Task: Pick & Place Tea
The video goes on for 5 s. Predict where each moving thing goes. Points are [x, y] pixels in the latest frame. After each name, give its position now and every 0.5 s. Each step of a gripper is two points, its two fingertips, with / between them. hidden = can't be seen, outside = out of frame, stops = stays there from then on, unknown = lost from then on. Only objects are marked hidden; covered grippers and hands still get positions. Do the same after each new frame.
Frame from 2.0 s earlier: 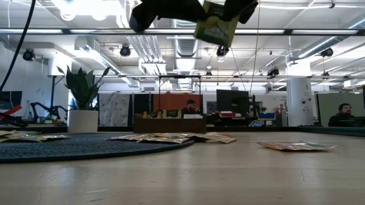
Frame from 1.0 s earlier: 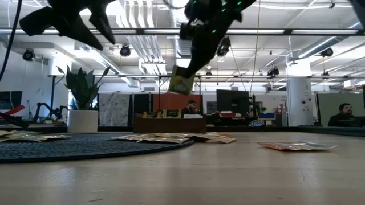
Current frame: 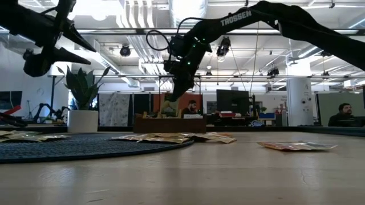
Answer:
green and yellow tea packet: [169, 106] [175, 117] [175, 119] stops
robot's left gripper: [91, 61]/[97, 51] [94, 61]/[99, 51] [94, 63]/[99, 53] [94, 63]/[99, 54] [95, 64]/[100, 54] [96, 65]/[100, 55] [96, 65]/[100, 55] [104, 74]/[109, 65] [122, 95]/[129, 88] [140, 98]/[147, 93] [129, 99]/[137, 96]
robot's right gripper: [173, 101]/[173, 101] [178, 111]/[178, 111] [176, 111]/[176, 111] [173, 109]/[175, 109] [167, 94]/[169, 96] [140, 58]/[141, 61] [147, 62]/[148, 63] [193, 91]/[195, 92] [206, 109]/[207, 110] [207, 112]/[209, 113] [210, 113]/[212, 114]

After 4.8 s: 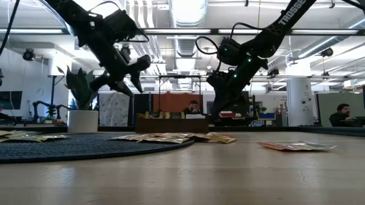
robot's left gripper: [133, 96]/[141, 92] [123, 112]/[131, 110] [136, 117]/[144, 114] [143, 118]/[151, 115] [145, 113]/[153, 110] [142, 115]/[150, 112] [134, 108]/[143, 105] [105, 94]/[113, 92] [104, 94]/[111, 92] [130, 85]/[138, 80] [145, 80]/[153, 71]
robot's right gripper: [211, 113]/[212, 114] [210, 113]/[212, 113] [210, 113]/[212, 113] [213, 115]/[214, 115] [211, 118]/[213, 119] [210, 122]/[211, 123] [210, 118]/[211, 119] [213, 116]/[214, 118] [257, 119]/[258, 121] [344, 112]/[344, 114] outside

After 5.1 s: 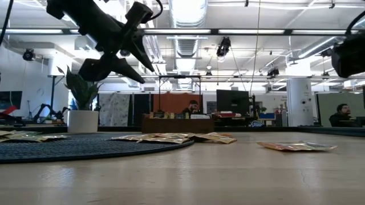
green and yellow tea packet: [211, 137] [211, 137] [211, 137] [212, 138] [214, 138] [217, 137] [217, 137] [217, 137] [218, 136] [216, 124] [212, 103]
orange tea packet: [297, 146] [298, 147] [300, 148] [287, 145] [274, 142] stops
round blue woven placemat: [86, 147] [86, 147] [86, 147] [86, 147] [87, 148] [95, 149] [96, 149] [96, 149] [100, 149] [102, 149] [103, 150]
robot's left gripper: [144, 81]/[153, 71] [140, 80]/[150, 69] [130, 85]/[138, 76] [126, 95]/[135, 86] [157, 123]/[168, 112] [180, 134]/[191, 122] [183, 127]/[195, 116] [192, 134]/[204, 123] [198, 137]/[210, 125] [202, 133]/[207, 129] [208, 114]/[208, 114]
robot's right gripper: outside outside outside [253, 145]/[257, 148] [241, 140]/[245, 143] [241, 140]/[245, 143] [242, 141]/[246, 144] [239, 138]/[243, 141] [238, 137]/[242, 141] [236, 135]/[239, 138] [231, 125]/[235, 129]

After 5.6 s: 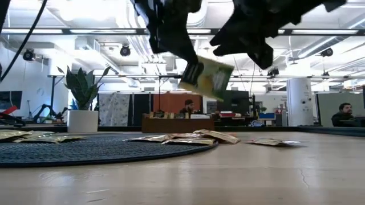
green and yellow tea packet: [206, 78] [208, 59] [205, 57] [206, 60] [198, 36] [193, 14] [190, 5] [191, 8] [192, 11] [190, 6] [190, 2]
robot's left gripper: [194, 61]/[194, 61] [198, 42]/[198, 42] [192, 46]/[192, 46] [185, 38]/[187, 36] [151, 40]/[155, 36] [157, 33]/[160, 24] [171, 18]/[173, 8] [173, 14]/[175, 4] [171, 19]/[173, 9] [174, 15]/[176, 5] [186, 6]/outside
robot's right gripper: [212, 46]/[215, 53] [204, 43]/[208, 55] [201, 55]/[201, 56] [204, 61]/[204, 61] [196, 38]/[196, 38] [188, 13]/[188, 13] [186, 4]/[186, 5] [187, 5]/[187, 5] [188, 10]/[188, 10] [187, 6]/[187, 7] [187, 3]/[187, 3]

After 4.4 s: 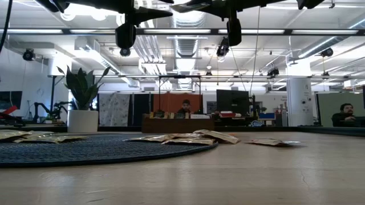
green and yellow tea packet: [190, 7] [190, 2] [190, 3] [192, 11] [185, 29] [182, 38] [181, 41] [181, 40] [176, 49] [166, 44] [163, 41]
robot's left gripper: [173, 14]/[174, 4] [185, 9]/outside [187, 2]/outside [186, 6]/[186, 6] [178, 39]/[178, 39] [180, 34]/[180, 34] [179, 36]/[179, 36] [179, 36]/[179, 36] [176, 45]/[176, 44] [157, 35]/[158, 34] [158, 48]/[159, 48]
robot's right gripper: [187, 6]/[187, 7] [187, 4]/[187, 4] [187, 7]/[187, 8] [186, 8]/[188, 16] [197, 14]/[201, 25] [192, 17]/[193, 26] [184, 26]/[184, 33] [187, 31]/[187, 33] [186, 41]/[186, 41] [182, 46]/[182, 46] [178, 31]/[178, 34]

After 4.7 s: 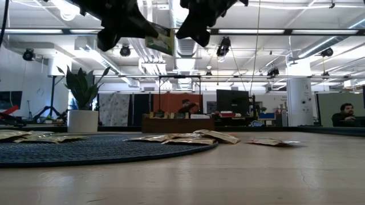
green and yellow tea packet: [160, 39] [165, 42] [169, 43] [172, 37] [173, 38] [173, 52] [173, 83] [175, 98] [177, 111] [178, 115] [178, 118]
robot's left gripper: [157, 36]/[158, 36] [162, 46]/[162, 46] [166, 42]/[166, 41] [169, 35]/[169, 35] [170, 35]/[171, 31] [151, 55]/[156, 47] [117, 53]/[123, 48] [115, 63]/[120, 58] [116, 70]/[122, 66] stops
robot's right gripper: [178, 36]/[178, 36] [178, 28]/[178, 36] [177, 23]/[177, 34] [177, 25]/[177, 30] [178, 28]/[178, 28] [178, 43]/[178, 43] [174, 79]/[174, 79] [175, 93]/[175, 93] [177, 104]/[177, 104] [179, 111]/[179, 111] [179, 103]/[181, 103]

